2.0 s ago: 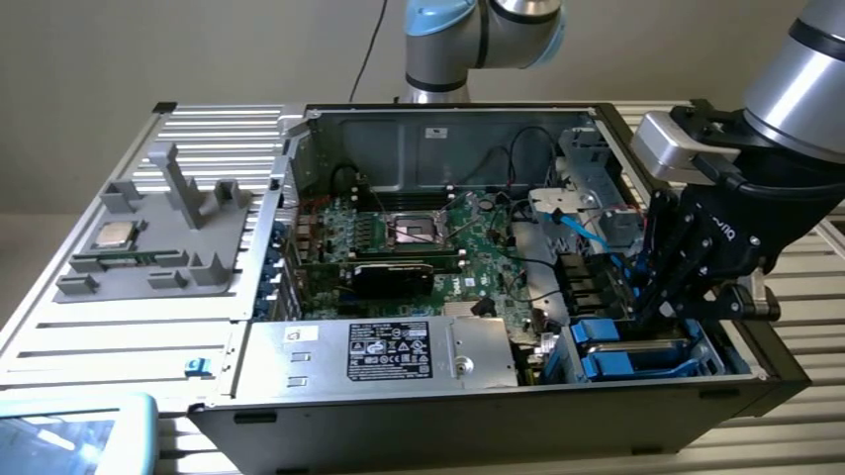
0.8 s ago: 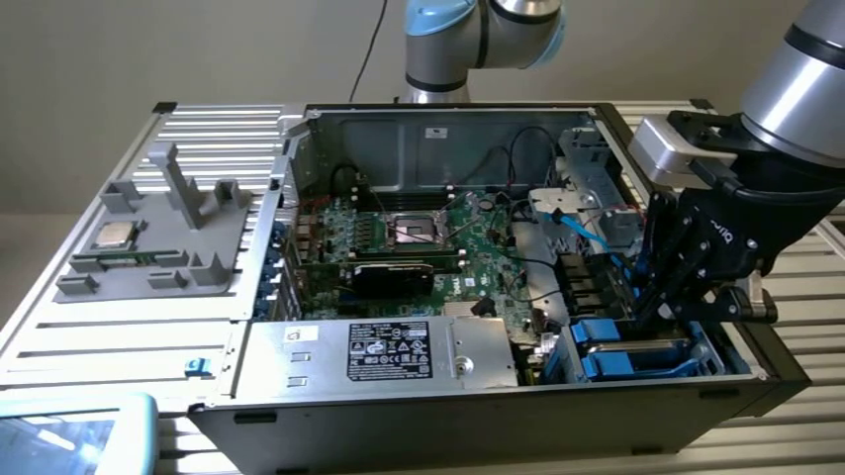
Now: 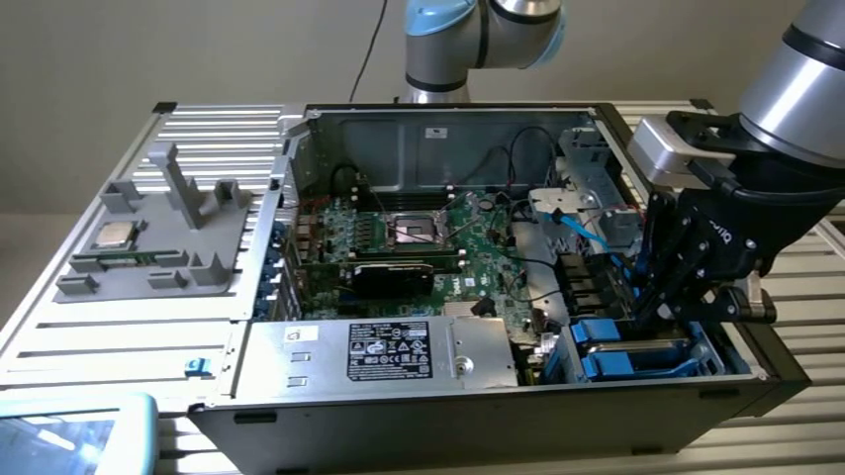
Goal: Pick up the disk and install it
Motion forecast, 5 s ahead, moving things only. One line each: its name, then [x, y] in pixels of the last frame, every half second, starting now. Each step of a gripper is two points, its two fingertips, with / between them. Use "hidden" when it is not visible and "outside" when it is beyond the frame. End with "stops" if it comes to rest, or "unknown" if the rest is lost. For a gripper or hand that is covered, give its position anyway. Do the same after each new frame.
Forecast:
gripper: [646, 313]/[649, 320] [646, 313]/[650, 320] [650, 313]/[653, 320] [650, 313]/[653, 320] [649, 314]/[653, 320] [647, 315]/[651, 321] [647, 315]/[651, 321] [647, 314]/[651, 321] [649, 306]/[656, 321] [662, 291]/[670, 306] [679, 274]/[689, 289]

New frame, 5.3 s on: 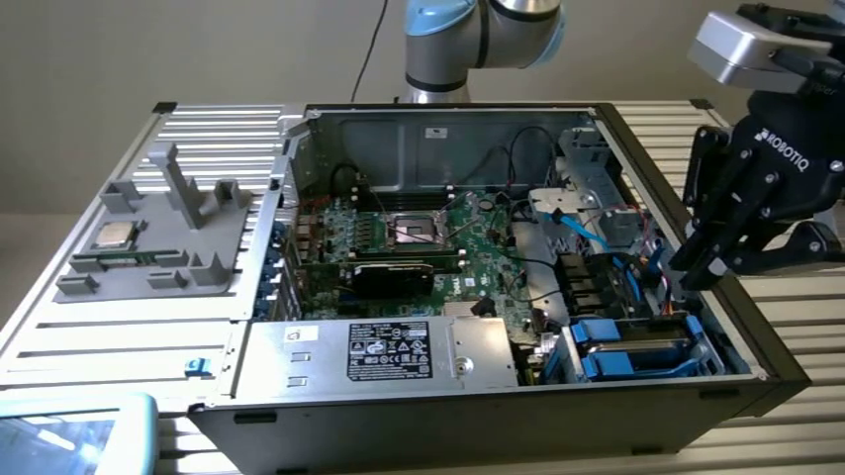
gripper: [687, 266]/[697, 281] [700, 254]/[711, 269] [701, 253]/[712, 268] [701, 253]/[712, 269] [701, 253]/[712, 269] [700, 252]/[711, 267] [691, 244]/[702, 257] [676, 242]/[686, 255] [658, 242]/[668, 254] [638, 243]/[647, 255] [634, 248]/[643, 260]

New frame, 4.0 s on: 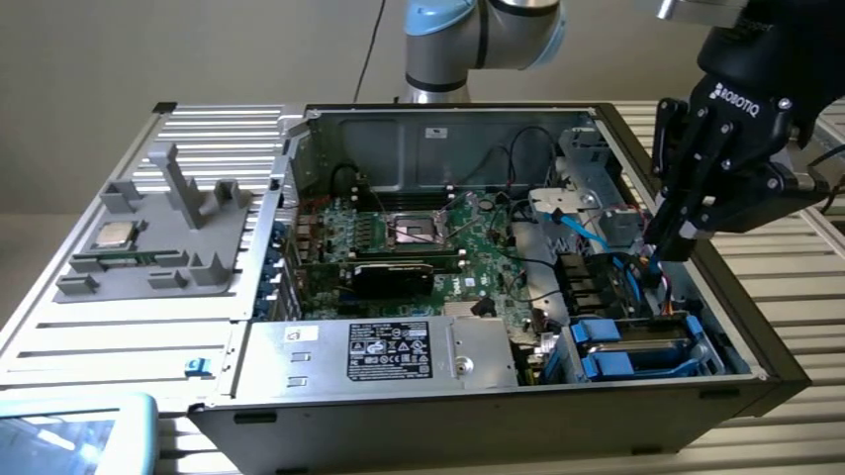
gripper: [658, 242]/[668, 254] [638, 243]/[647, 255] [634, 248]/[643, 260] [628, 247]/[636, 259] [623, 242]/[632, 253] [625, 249]/[634, 259] [623, 252]/[632, 262] [623, 257]/[632, 267] [628, 261]/[637, 271] [629, 264]/[638, 274] [633, 268]/[643, 278]

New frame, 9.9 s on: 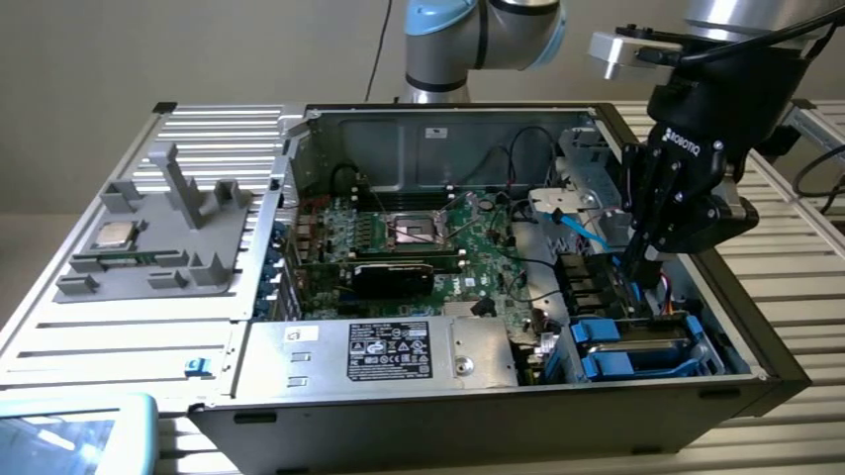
gripper: [636, 272]/[640, 276] [635, 271]/[639, 275] [635, 271]/[638, 275] [635, 271]/[639, 275] [635, 271]/[639, 275] [635, 273]/[638, 277] [636, 276]/[639, 280] [639, 282]/[642, 287] [641, 288]/[644, 293] [644, 295]/[647, 301] [644, 296]/[648, 301]

